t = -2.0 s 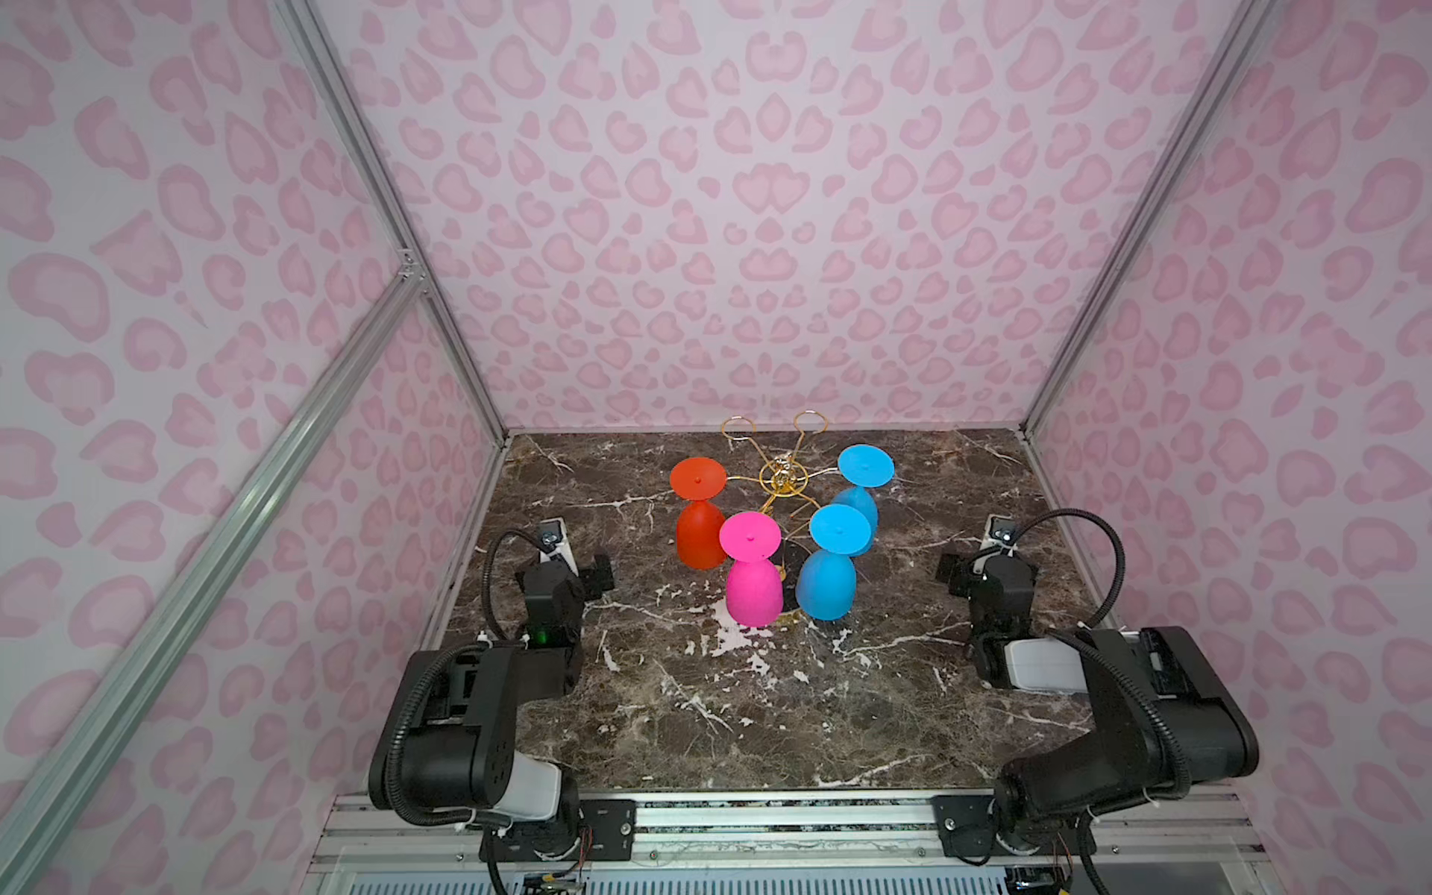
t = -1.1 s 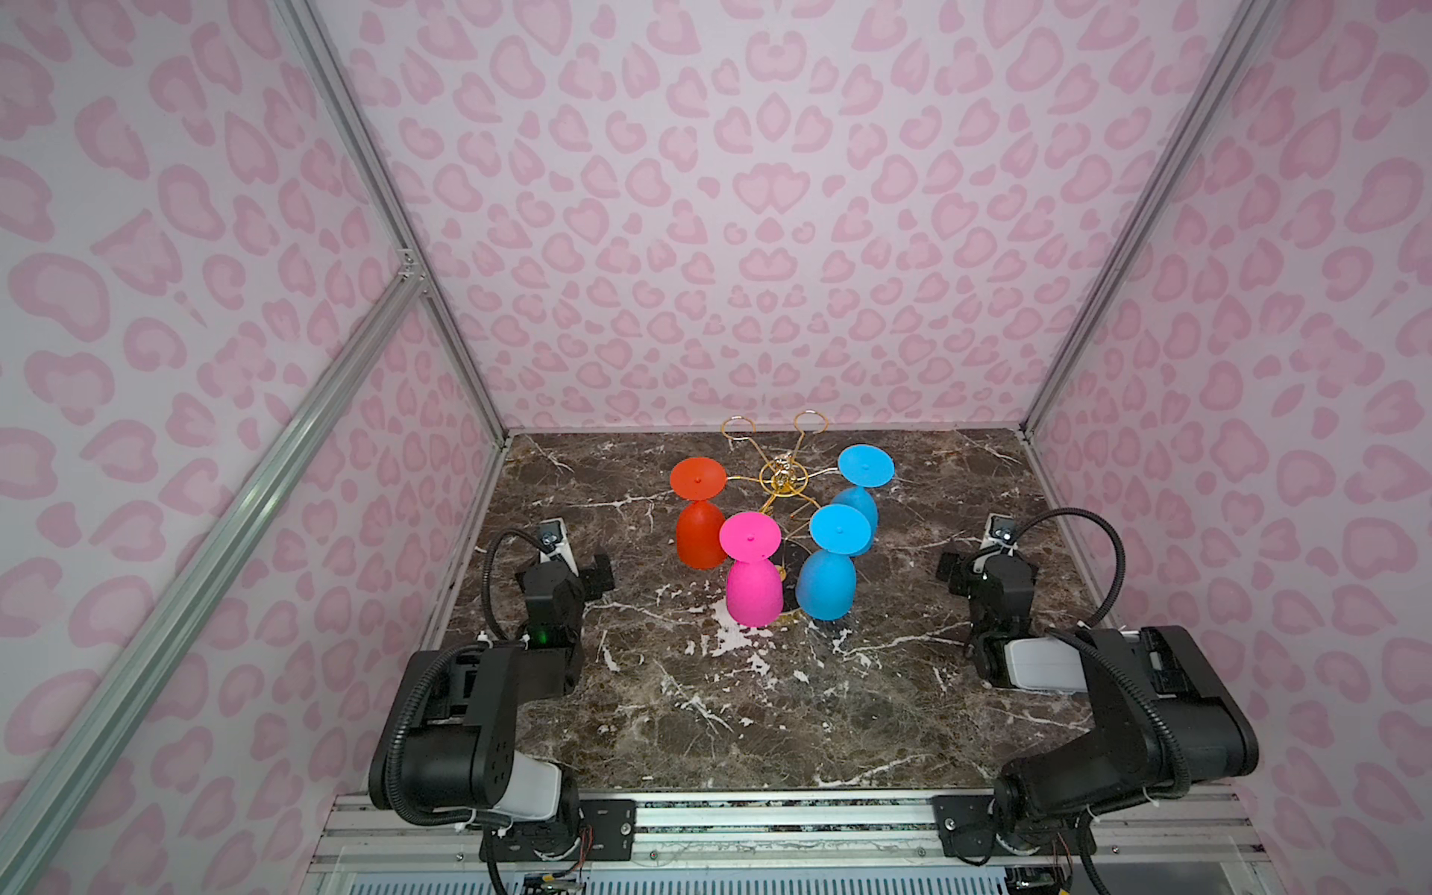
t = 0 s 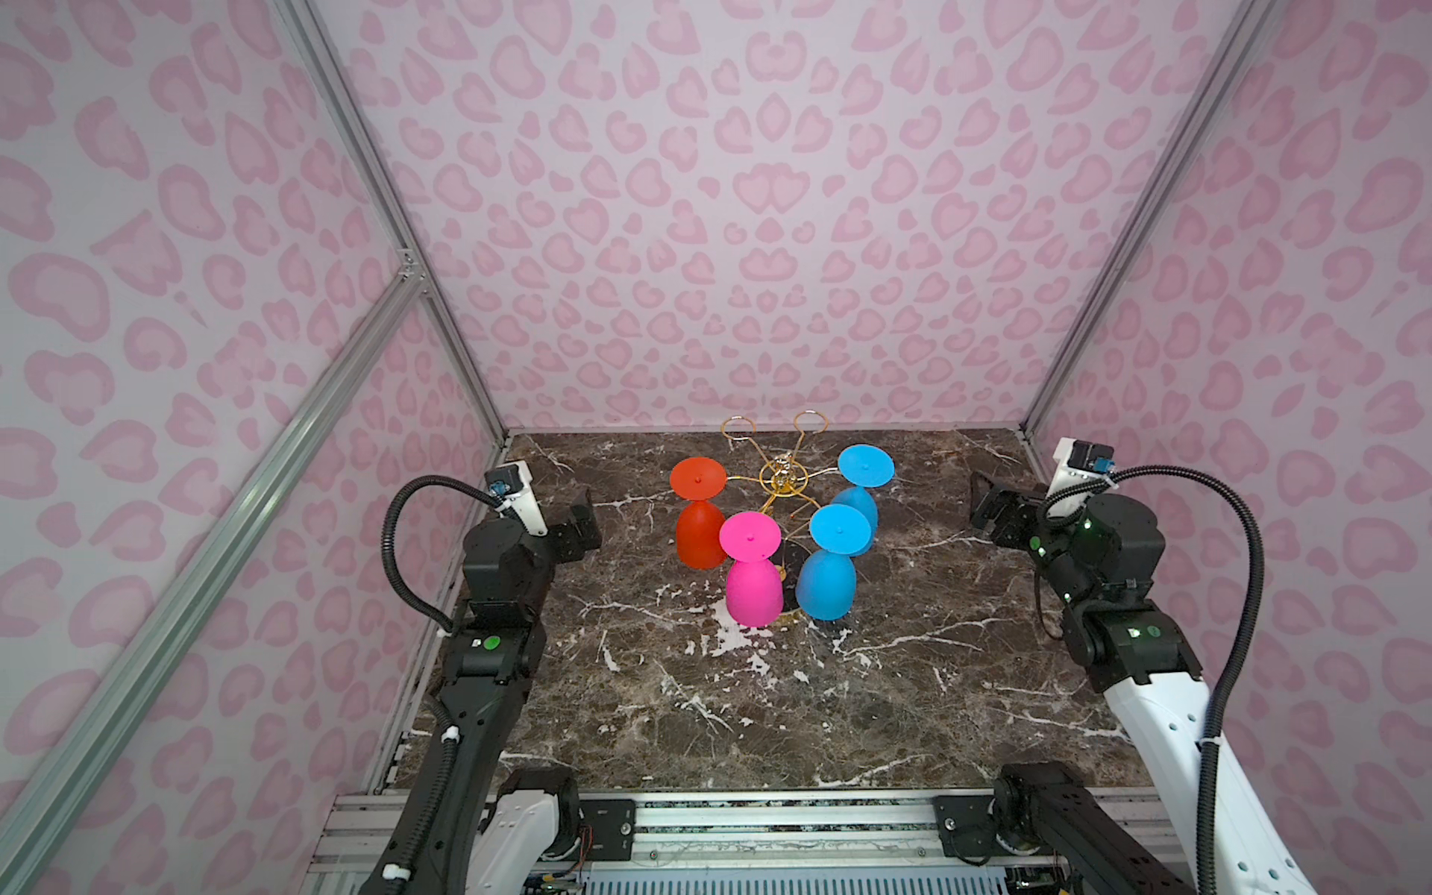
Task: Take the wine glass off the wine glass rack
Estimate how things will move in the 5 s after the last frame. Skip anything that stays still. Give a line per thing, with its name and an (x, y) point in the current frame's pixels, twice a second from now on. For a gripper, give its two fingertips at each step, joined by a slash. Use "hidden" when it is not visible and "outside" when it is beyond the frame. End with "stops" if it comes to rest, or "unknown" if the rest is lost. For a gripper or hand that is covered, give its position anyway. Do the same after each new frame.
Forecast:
robot's left gripper: (524, 503)/(587, 492) (566, 496)/(625, 492) (573, 498)/(631, 496) (574, 508)/(631, 505) (575, 512)/(632, 510) (576, 515)/(633, 512) (576, 517)/(633, 514) (577, 521)/(633, 516) stops
robot's right gripper: (975, 475)/(1034, 487) (919, 449)/(943, 460) (891, 450)/(905, 460) (890, 449)/(901, 459) (889, 455)/(897, 462) (884, 459)/(890, 465) (885, 460)/(886, 462) (885, 458)/(886, 459) (877, 457)/(878, 458) (867, 460)/(868, 461) (858, 464)/(859, 465)

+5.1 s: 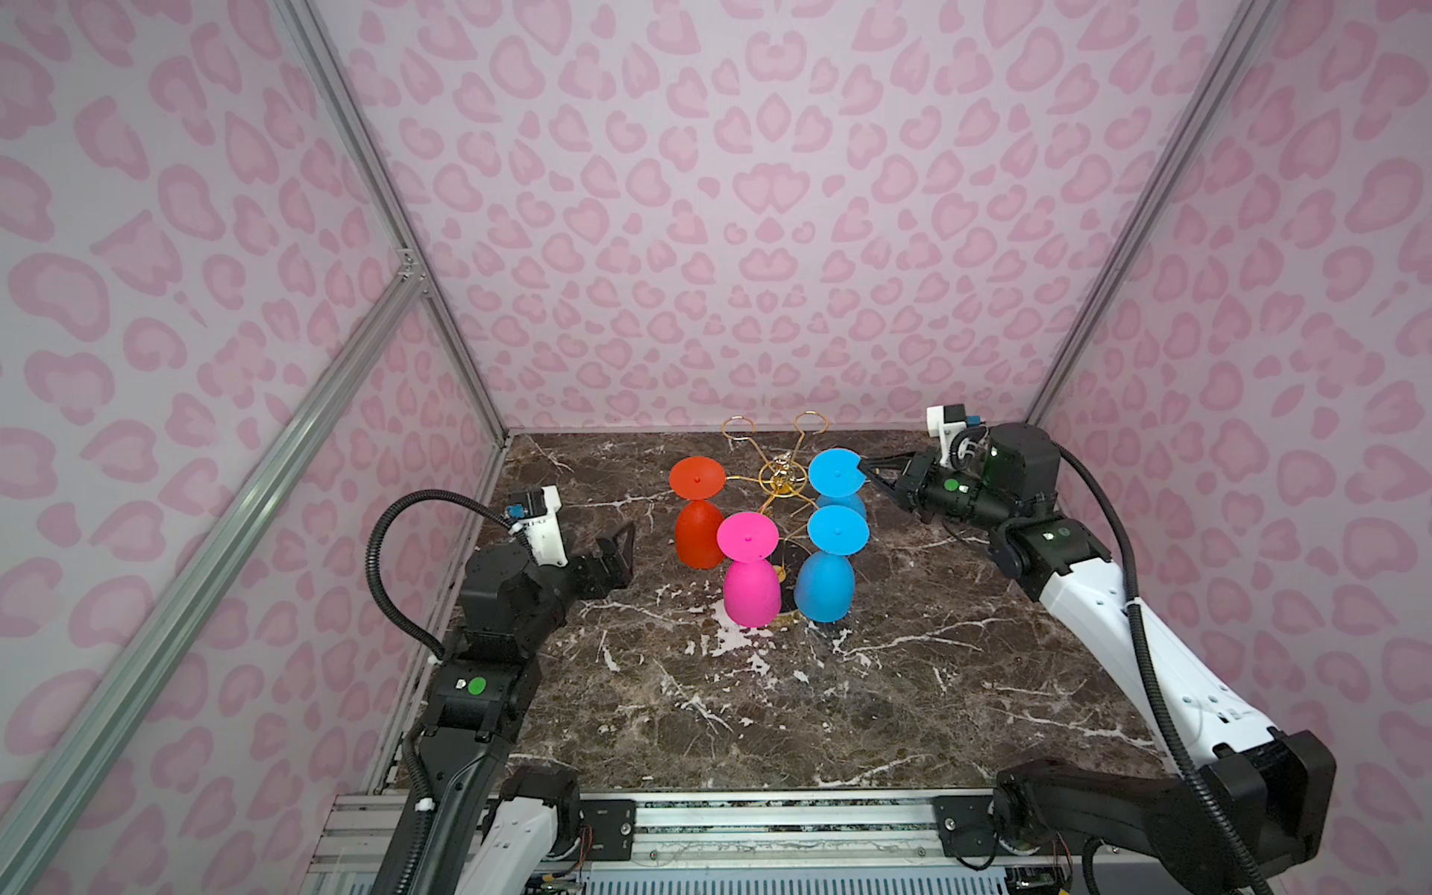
blue wine glass: (841, 503) (855, 515) (906, 519) (933, 483) (917, 434) (902, 434) (893, 436) (893, 440) stops
robot's left gripper: (575, 531)/(632, 525) (574, 532)/(631, 527) (569, 528)/(627, 522) (599, 482)/(645, 472) (737, 457)/(766, 436) (830, 459)/(853, 424) (875, 490)/(896, 460) (893, 500)/(910, 478) (903, 493)/(912, 482) stops
robot's right gripper: (860, 464)/(861, 465) (878, 473)/(878, 474) (936, 480)/(936, 481) (961, 455)/(962, 455) (950, 438)/(950, 437) (924, 478)/(925, 476) (922, 494)/(922, 491) (921, 504)/(921, 501) (919, 507)/(920, 504) (918, 508)/(919, 505) (912, 527)/(924, 491)

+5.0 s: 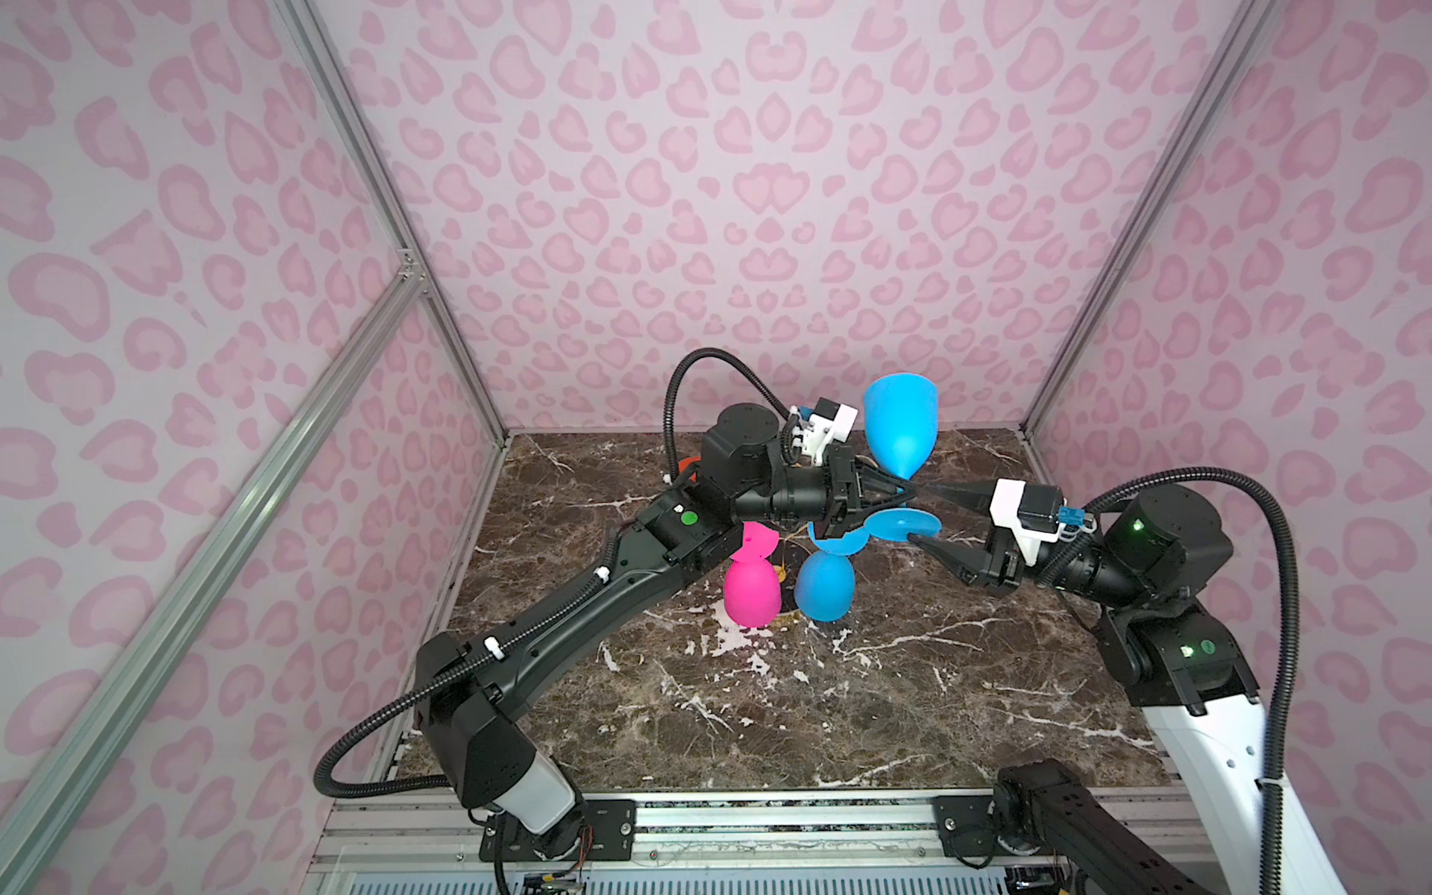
blue wine glass: (902, 445) (879, 416) (832, 388) (808, 395) (809, 421) (809, 435) (810, 442) (810, 444) (810, 444) (892, 374) (914, 394)
robot's left gripper: (911, 495)/(915, 491) (893, 469)/(897, 466) (826, 428)/(832, 430) (779, 429)/(786, 436) (766, 441)/(771, 448) (763, 442)/(767, 450) (762, 444)/(766, 452) (763, 446)/(766, 453) (762, 443)/(771, 465) (700, 422)/(752, 483) (648, 464)/(719, 514)
robot's right gripper: (911, 532)/(927, 486) (999, 478)/(1076, 417) (988, 380)/(1032, 376) (939, 369)/(952, 380) (897, 401)/(907, 410) (874, 426)/(882, 433) (870, 434)/(876, 439) (869, 441)/(874, 445) (864, 445)/(865, 445) (936, 385)/(937, 386) (960, 409)/(961, 410)

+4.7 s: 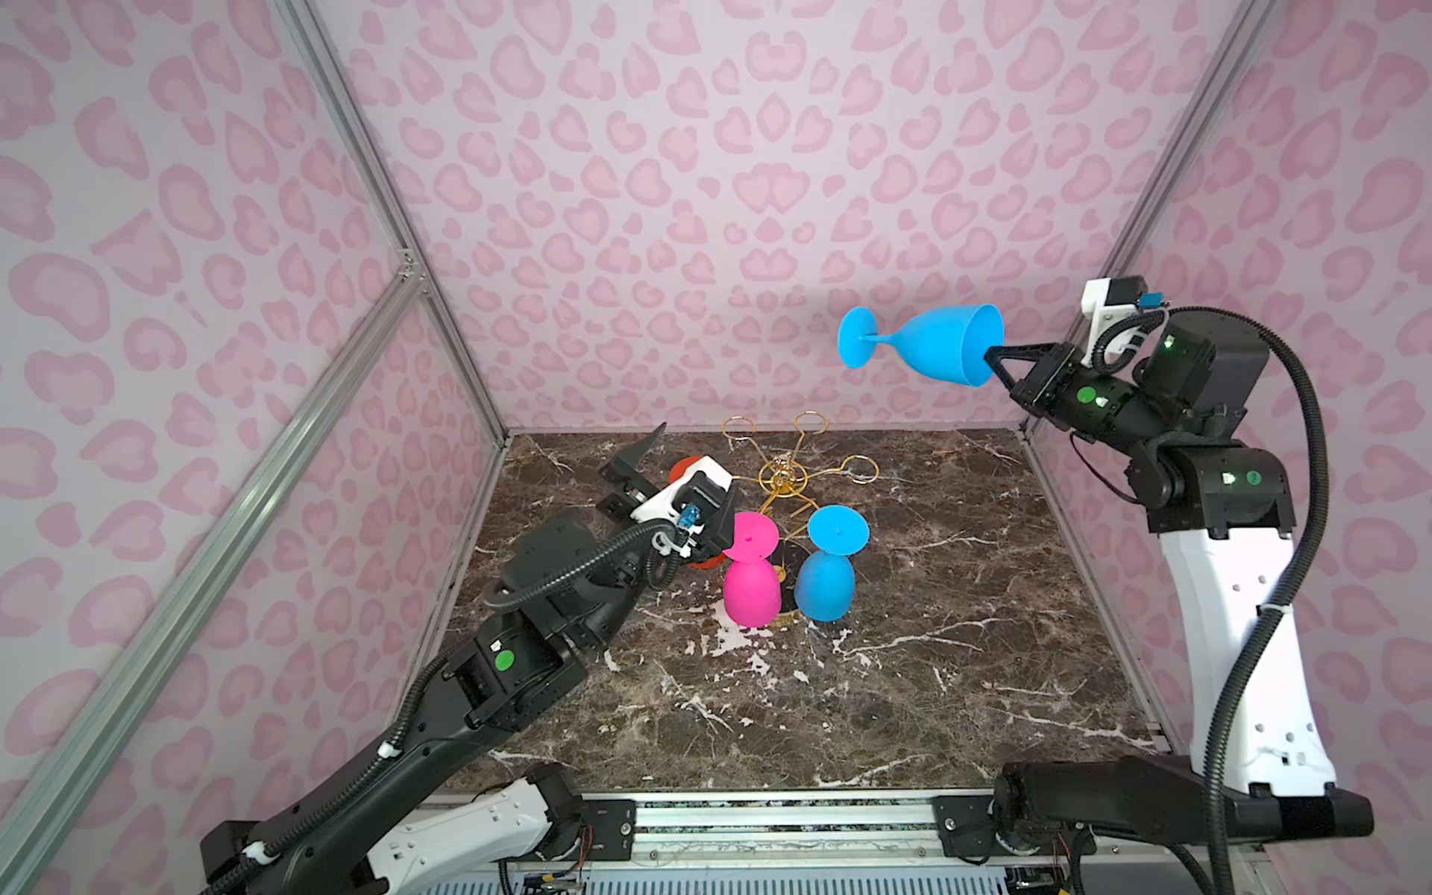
blue wine glass: (933, 342) (905, 419) (889, 482) (888, 510) (883, 514) stops
robot's left gripper: (669, 427)/(735, 484) (645, 474)/(717, 522) (643, 485)/(714, 530) (642, 490)/(712, 533) (640, 494)/(711, 537) (640, 496)/(710, 539) (641, 497)/(711, 539) (641, 498)/(711, 540) (641, 498)/(711, 540) (641, 498)/(711, 540) (630, 491)/(704, 528)
robot's right gripper: (986, 354)/(988, 355) (941, 437)/(943, 438) (926, 473)/(928, 474) (919, 490)/(921, 490) (910, 494)/(912, 494) (909, 495)/(911, 495) (907, 496)/(909, 496) (906, 499)/(908, 499) (902, 499)/(914, 499) (903, 478)/(921, 478) (946, 448)/(965, 448)

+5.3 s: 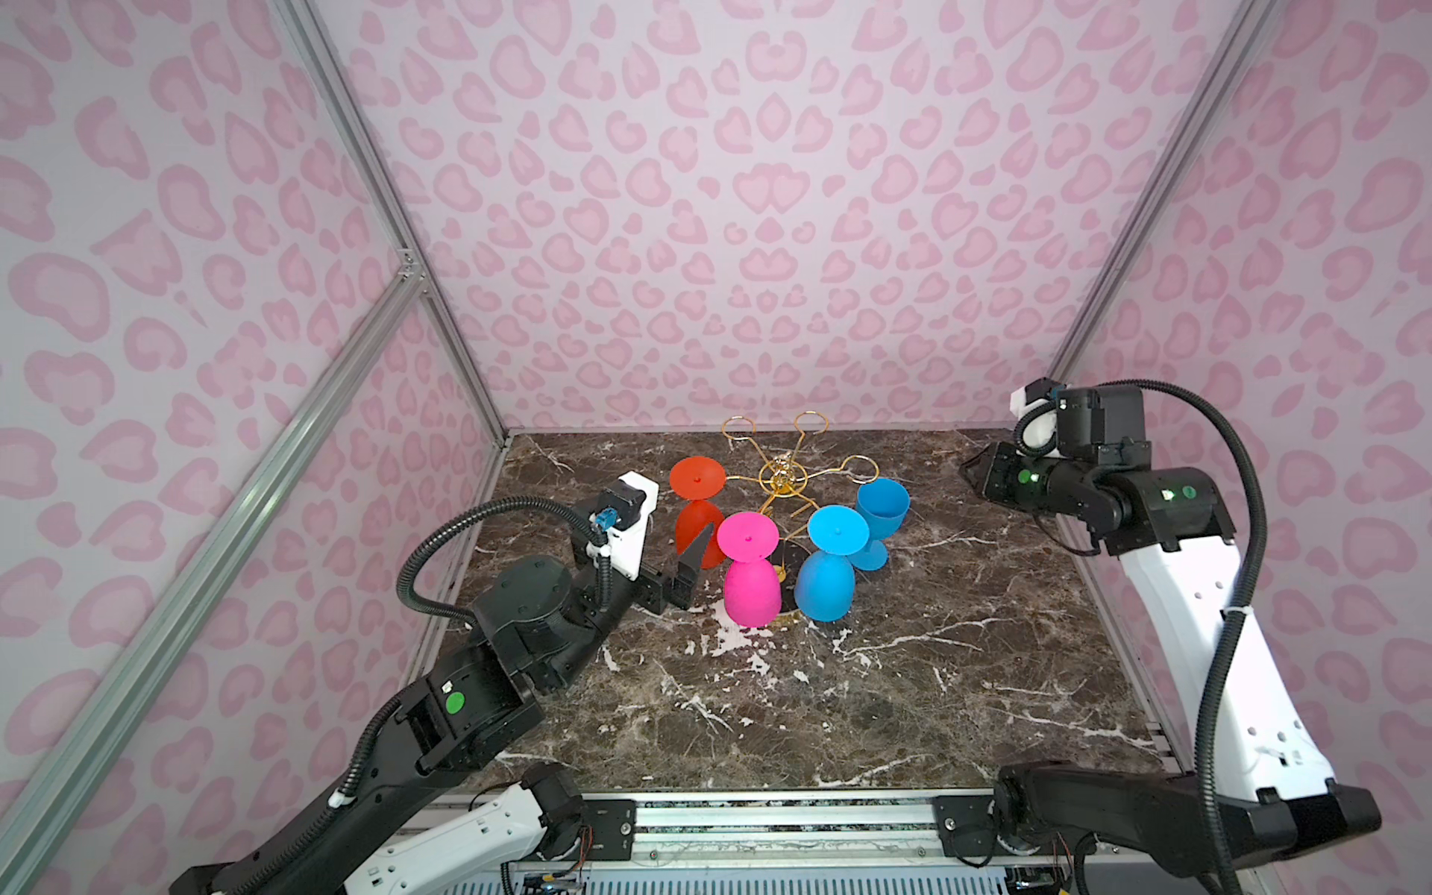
blue wine glass: (830, 568) (830, 568) (830, 568) (830, 568) (830, 568) (834, 566) (833, 561) (825, 556) (819, 550) (813, 543) (808, 541)
robot's right gripper: (960, 469)/(974, 474) (906, 502)/(913, 508) (871, 518)/(875, 524) (865, 525)/(869, 532) (861, 526)/(863, 529) (862, 523)/(863, 524) (863, 525)/(863, 526) (858, 515)/(858, 516) (854, 511)/(854, 512) (846, 504)/(846, 506) (836, 500)/(836, 502)

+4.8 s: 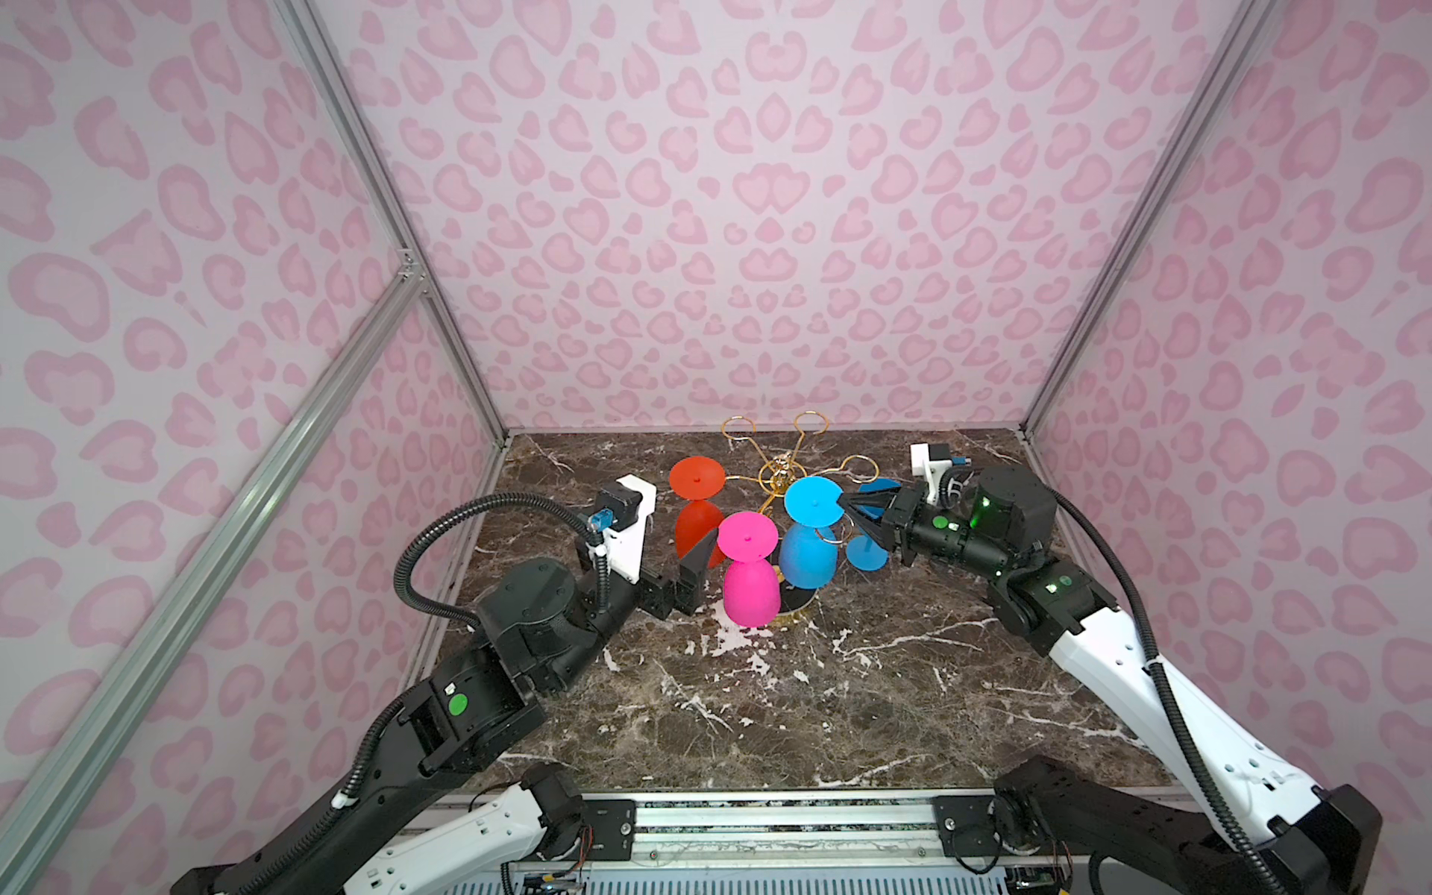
blue wine glass: (810, 539) (806, 543) (810, 556) (845, 568) (921, 520) (930, 440) (898, 415) (882, 412) stops
robot's left gripper: (645, 494)/(716, 531) (645, 494)/(716, 531) (648, 495)/(719, 531) (651, 493)/(721, 527) (678, 481)/(741, 492) (759, 455)/(800, 438) (826, 445)/(835, 401) (864, 455)/(869, 412) (887, 465)/(894, 439) (892, 460)/(895, 449) (894, 458)/(895, 453)
robot's right gripper: (840, 498)/(840, 500) (835, 504)/(836, 505) (842, 517)/(843, 518) (866, 536)/(866, 537) (966, 494)/(966, 495) (973, 425)/(974, 425) (951, 438)/(951, 436) (931, 456)/(931, 453) (920, 467)/(920, 464) (918, 474)/(918, 471) (913, 477)/(914, 474)

